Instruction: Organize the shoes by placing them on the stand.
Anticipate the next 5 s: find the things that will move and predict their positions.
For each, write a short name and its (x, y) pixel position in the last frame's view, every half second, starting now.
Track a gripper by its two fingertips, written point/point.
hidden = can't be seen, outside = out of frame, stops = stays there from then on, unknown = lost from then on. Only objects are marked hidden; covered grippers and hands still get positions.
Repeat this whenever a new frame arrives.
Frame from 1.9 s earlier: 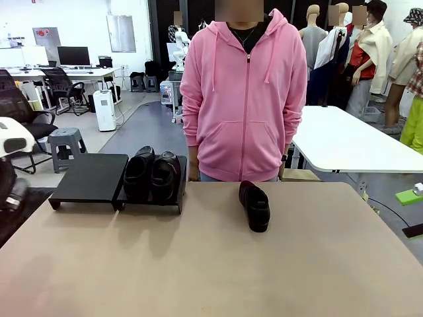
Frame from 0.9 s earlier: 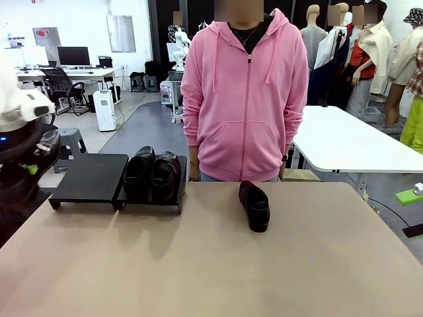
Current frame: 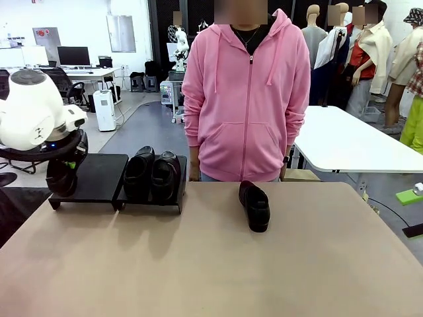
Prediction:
black leather shoe: (67, 164) (78, 171) (80, 172) stops
robot's left gripper: (72, 165)/(71, 165) (77, 160)/(70, 159) (84, 160)/(64, 156) (85, 156)/(56, 151) (75, 187)/(49, 187) (38, 179)/(13, 195) (32, 170)/(17, 192) (25, 159)/(8, 181) stops
robot's right gripper: (405, 234)/(399, 200) (405, 234)/(399, 200) (405, 234)/(399, 200) (405, 234)/(399, 200) (405, 234)/(399, 200) (405, 234)/(399, 200) (405, 234)/(399, 200) (405, 234)/(399, 200) (405, 234)/(399, 200) (392, 232)/(381, 200) (272, 197)/(243, 188)

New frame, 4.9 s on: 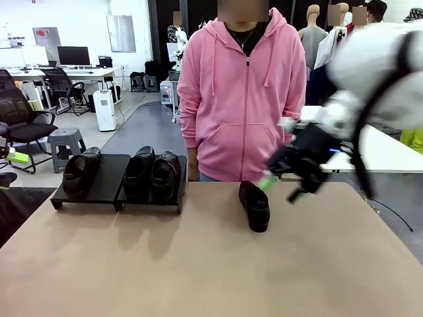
black leather shoe: (255, 206) (255, 206) (255, 206) (255, 206) (255, 206) (254, 206) (253, 206) (252, 206) (275, 211) (296, 246) (252, 250)
robot's right gripper: (283, 200)/(256, 187) (274, 196)/(245, 193) (272, 188)/(243, 187) (253, 198)/(226, 197) (257, 205)/(231, 204) (248, 206)/(230, 207) (242, 206)/(237, 207) (243, 205)/(242, 205) (271, 212)/(270, 212) (293, 240)/(291, 240) (258, 244)/(257, 244)

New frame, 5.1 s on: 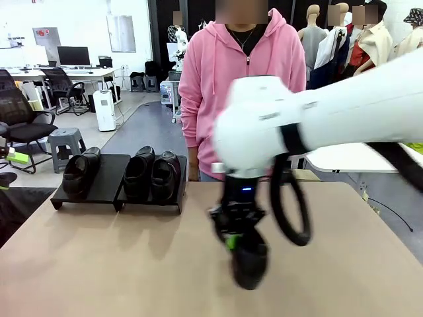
black leather shoe: (243, 250) (167, 257) (168, 263) (169, 267) stops
robot's left gripper: (26, 161)/(9, 183) (26, 161)/(8, 183) (26, 161)/(8, 183) (26, 161)/(8, 183) (25, 161)/(8, 183) (25, 161)/(8, 183) (25, 161)/(8, 183) (25, 161)/(8, 183) (25, 161)/(8, 183) (89, 178)/(56, 191) (138, 204)/(99, 208)
robot's right gripper: (236, 246)/(234, 246) (155, 252)/(153, 252) (156, 256)/(155, 256) (166, 253)/(150, 253) (231, 230)/(195, 231) (350, 232)/(332, 215) (366, 230)/(348, 205) stops

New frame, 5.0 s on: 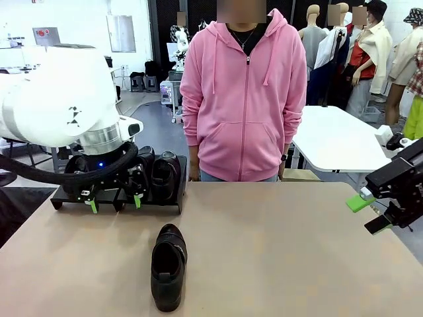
black leather shoe: (169, 267) (169, 267) (169, 267) (169, 267) (169, 267) (166, 267) (161, 273) (100, 242) (52, 197) (71, 182) (88, 167)
robot's left gripper: (138, 204)/(99, 208) (145, 214)/(107, 223) (168, 248)/(132, 260) (168, 266)/(133, 272) (160, 265)/(139, 268) (152, 264)/(149, 264) (150, 266)/(148, 266) (77, 234)/(75, 234) (24, 200)/(22, 200) (37, 199)/(35, 199) (75, 165)/(74, 165)

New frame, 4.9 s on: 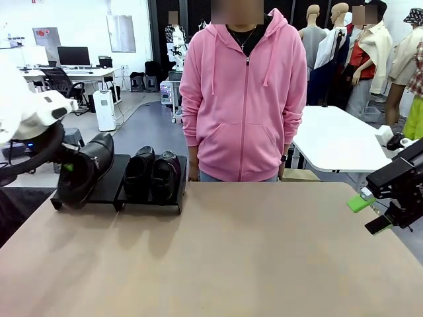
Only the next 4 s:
black leather shoe: (86, 170) (98, 156) (106, 157) (106, 164) (106, 172) stops
robot's left gripper: (69, 168)/(68, 168) (86, 155)/(85, 155) (95, 159)/(94, 159) (98, 163)/(97, 164) (102, 159)/(88, 160) (110, 144)/(84, 145) (102, 144)/(83, 147) (45, 182)/(39, 187) (50, 184)/(45, 189)

